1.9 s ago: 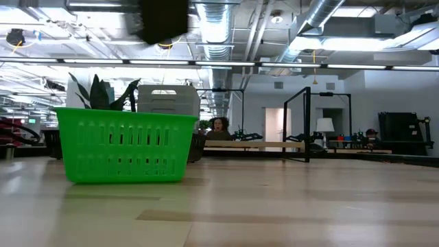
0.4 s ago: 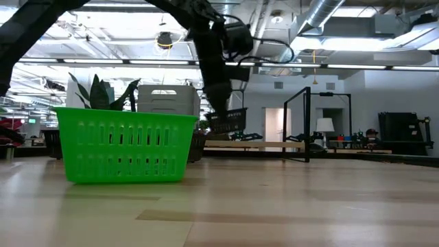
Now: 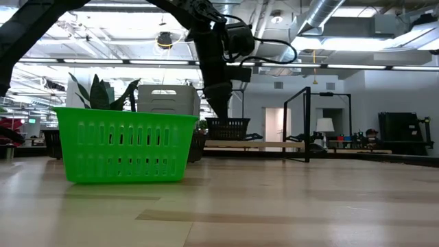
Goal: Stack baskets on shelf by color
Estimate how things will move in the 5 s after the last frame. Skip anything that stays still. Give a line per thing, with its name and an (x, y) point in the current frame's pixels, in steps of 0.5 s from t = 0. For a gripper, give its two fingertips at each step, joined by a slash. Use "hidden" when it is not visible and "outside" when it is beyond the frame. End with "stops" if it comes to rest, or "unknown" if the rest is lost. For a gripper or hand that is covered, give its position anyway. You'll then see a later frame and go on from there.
green plastic basket: (126, 145) (126, 145) (126, 145) (126, 145) (126, 145) (176, 109) (260, 48) (267, 72) (269, 102) (272, 116) (273, 127)
black robot gripper: (226, 124)/(224, 122) (217, 88)/(216, 87) (193, 20)/(196, 19) (163, 62)/(167, 60) (139, 113)/(148, 109) (175, 104)/(183, 100) (263, 33)/(262, 31) (270, 62)/(268, 61) (274, 96)/(272, 94) (277, 108)/(275, 107) (278, 109)/(275, 107)

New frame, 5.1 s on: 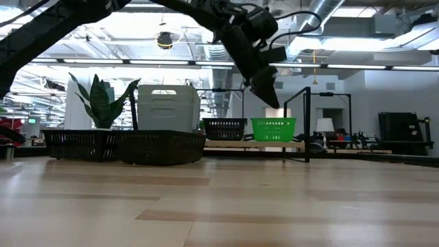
black plastic basket: (162, 148) (162, 148) (162, 148) (162, 148) (163, 144) (180, 110) (238, 25) (227, 70) (221, 99) (222, 103) (224, 104)
black robot gripper: (278, 108)/(274, 107) (213, 76)/(212, 73) (161, 90)/(167, 89) (140, 125)/(149, 126) (134, 139)/(140, 139) (159, 103)/(163, 103) (222, 14)/(225, 14) (219, 68)/(221, 68) (213, 97)/(215, 96) (213, 102)/(215, 101) (214, 102)/(216, 101)

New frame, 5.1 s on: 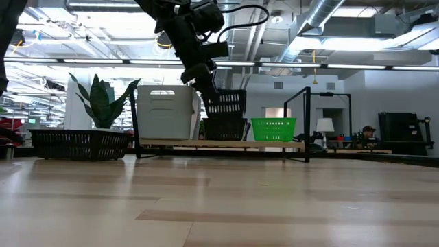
black plastic basket: (224, 104) (227, 121) (228, 127) stops
black plastic basket: (80, 145) (80, 145) (80, 145) (80, 145) (80, 145) (81, 145) (98, 139) (140, 122) (192, 101) (232, 91) (224, 101)
black robot gripper: (214, 102)/(217, 101) (219, 103)/(223, 104) (192, 68)/(196, 67) (146, 78)/(155, 82) (119, 115)/(133, 124) (113, 136)/(122, 141) (115, 135)/(118, 137) (144, 118)/(147, 119) (190, 99)/(193, 100) (224, 93)/(226, 93) (217, 106)/(219, 106)

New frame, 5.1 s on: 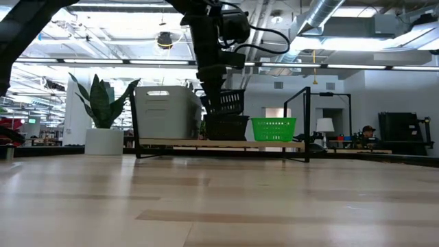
black plastic basket: (223, 104) (224, 104) (226, 123) stops
green plastic basket: hidden hidden hidden hidden hidden hidden hidden hidden hidden (2, 113) (14, 127)
black robot gripper: (215, 108)/(218, 109) (215, 109)/(219, 110) (217, 99)/(220, 100) outside outside outside outside outside outside outside outside

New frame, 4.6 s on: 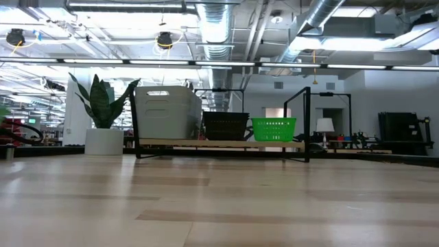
green plastic basket: (2, 113) (18, 130) (84, 118) (164, 99) (243, 79) (262, 97) (271, 96) (272, 106) (268, 112) (271, 125) (271, 125)
black robot gripper: outside outside outside outside (260, 77)/(262, 78) (263, 99)/(265, 100) (272, 97)/(274, 99) (273, 108)/(275, 110) (268, 110)/(271, 112) (267, 104)/(271, 104) (232, 64)/(239, 61)

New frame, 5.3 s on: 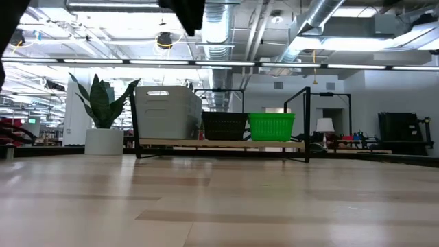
green plastic basket: hidden hidden hidden hidden hidden hidden (231, 63) (264, 49) (272, 74) (269, 94) (270, 113)
black robot gripper: (190, 36)/(200, 29) outside outside outside outside outside (231, 64)/(233, 64) (264, 55)/(266, 56) (271, 82)/(273, 83) (266, 102)/(269, 103) (264, 111)/(267, 111)

